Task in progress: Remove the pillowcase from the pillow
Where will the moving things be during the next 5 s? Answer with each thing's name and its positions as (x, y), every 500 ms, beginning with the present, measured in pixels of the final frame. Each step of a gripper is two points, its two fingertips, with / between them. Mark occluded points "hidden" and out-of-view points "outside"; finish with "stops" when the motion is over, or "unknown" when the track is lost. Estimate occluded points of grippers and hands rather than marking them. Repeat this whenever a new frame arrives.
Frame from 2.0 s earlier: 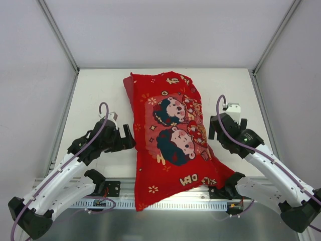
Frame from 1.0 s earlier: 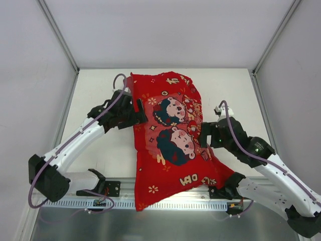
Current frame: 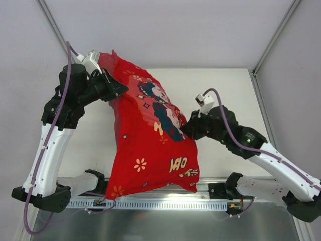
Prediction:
red patterned pillowcase: (149, 131) (162, 128) (172, 128) (171, 133) (187, 132) (195, 131) (195, 131) (195, 131) (197, 131) (198, 130) (201, 127)
white pillow: hidden hidden hidden (167, 135) (183, 132) (191, 132) (191, 132) (191, 132) (191, 132) (191, 131) (189, 128)
robot's left gripper: (127, 87)/(128, 87) (130, 94)/(130, 94) (143, 128)/(158, 126) (104, 118)/(122, 111) (142, 130)/(143, 130) (126, 121)/(141, 116) (113, 144)/(127, 133) (115, 148)/(128, 136) (124, 142)/(135, 132) (136, 144)/(148, 135) (141, 128)/(141, 128)
robot's right gripper: (181, 128)/(181, 128) (185, 122)/(185, 122) (198, 83)/(217, 82) (184, 124)/(202, 119) (215, 119)/(215, 119) (190, 114)/(210, 111) (140, 133)/(157, 122) (147, 128)/(147, 128) (159, 125)/(159, 125) (158, 125)/(158, 125) (184, 119)/(184, 119)

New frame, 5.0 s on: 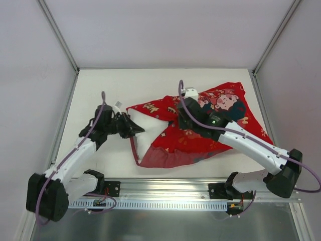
red patterned pillowcase: (202, 127) (192, 129) (192, 130) (195, 130) (193, 138) (190, 140) (190, 137) (190, 118) (191, 118) (195, 115) (200, 114)
white pillow: (190, 128) (178, 130) (177, 131) (177, 131) (176, 136) (174, 136) (174, 133) (171, 122) (171, 121) (171, 120) (163, 117)
robot's left gripper: (143, 130)/(143, 129) (129, 131)/(130, 131) (129, 132)/(130, 132) (130, 134)/(130, 134) (130, 131)/(130, 131) (129, 122)/(129, 122) (126, 119)/(126, 118) (127, 125)/(128, 125) (127, 125)/(128, 124) (126, 120)/(127, 119) (116, 109)/(116, 109)
robot's right gripper: (180, 120)/(180, 120) (174, 124)/(190, 119) (126, 103)/(141, 93) (141, 105)/(142, 105) (174, 95)/(176, 95) (165, 110)/(184, 105) (195, 143)/(212, 142) (190, 117)/(207, 118) (156, 140)/(174, 134) (170, 142)/(170, 142) (207, 141)/(207, 141)

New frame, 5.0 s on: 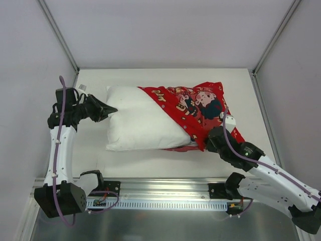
red patterned pillowcase: (200, 113) (199, 123) (198, 123) (202, 125) (198, 131) (194, 134) (189, 133) (190, 125) (184, 123) (191, 128) (192, 129)
white pillow: (163, 117) (163, 122) (164, 125) (164, 126) (159, 127) (153, 127) (150, 125) (149, 119) (138, 117) (151, 132) (153, 134)
robot's left gripper: (116, 109)/(116, 109) (117, 119)/(117, 118) (119, 124)/(119, 123) (119, 125)/(119, 124) (116, 114)/(116, 114) (109, 112)/(109, 111) (105, 109)/(105, 109) (103, 105)/(103, 105) (85, 100)/(86, 100) (84, 110)/(89, 93) (121, 118)/(137, 110)
robot's right gripper: (207, 141)/(207, 141) (180, 116)/(200, 112) (140, 93)/(156, 87) (171, 94)/(171, 94) (208, 91)/(208, 91) (204, 101)/(222, 103) (197, 152)/(213, 150) (216, 138)/(216, 138) (232, 139)/(232, 139) (235, 126)/(248, 135) (215, 113)/(233, 117)

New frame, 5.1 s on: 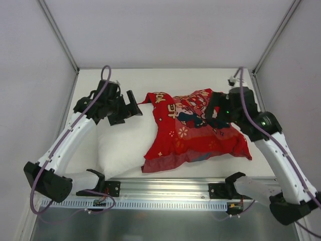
red patterned pillowcase: (192, 130) (191, 131) (193, 129) (195, 124) (184, 124) (183, 125) (191, 120) (199, 125) (203, 129) stops
white pillow: (153, 135) (153, 136) (151, 132) (145, 122) (138, 130) (138, 130) (135, 128) (130, 129) (137, 134) stops
robot's left gripper: (125, 121)/(141, 114) (136, 126)/(137, 126) (123, 120)/(124, 120) (121, 110)/(121, 110) (117, 119)/(118, 119) (117, 119)/(118, 119) (109, 103)/(109, 102) (106, 103)/(106, 103) (116, 111)/(130, 102) (131, 120)/(146, 112) (139, 120)/(140, 120)
robot's right gripper: (205, 111)/(225, 113) (162, 104)/(179, 101) (196, 98)/(196, 98) (199, 87)/(217, 89) (189, 141)/(206, 137) (191, 143)/(194, 143) (232, 123)/(232, 123) (234, 141)/(234, 141) (210, 117)/(228, 119) (167, 95)/(184, 91) (173, 101)/(173, 101)

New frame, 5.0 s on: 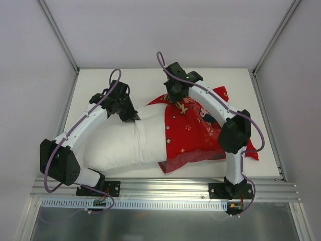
red patterned pillowcase: (203, 129) (210, 123) (202, 122) (197, 121) (194, 120) (196, 118) (209, 118) (221, 114) (215, 116) (216, 118) (217, 117)
white pillow: (139, 136) (143, 132) (131, 124) (123, 119) (122, 120) (118, 115) (109, 120) (102, 117) (107, 110) (118, 118) (123, 126)
robot's left gripper: (139, 120)/(140, 120) (133, 124)/(133, 123) (120, 108)/(120, 107) (122, 123)/(139, 117) (127, 136)/(143, 132) (130, 124)/(130, 123) (96, 107)/(96, 107) (96, 96)/(97, 95) (105, 80)/(105, 80) (114, 99)/(126, 88) (115, 104)/(128, 98)
robot's right gripper: (173, 101)/(173, 101) (210, 87)/(210, 87) (208, 82)/(222, 87) (203, 110)/(220, 112) (182, 146)/(197, 140) (197, 136)/(197, 136) (246, 109)/(246, 109) (258, 90)/(258, 90) (238, 88)/(238, 88) (215, 108)/(231, 114) (233, 109)/(253, 116)

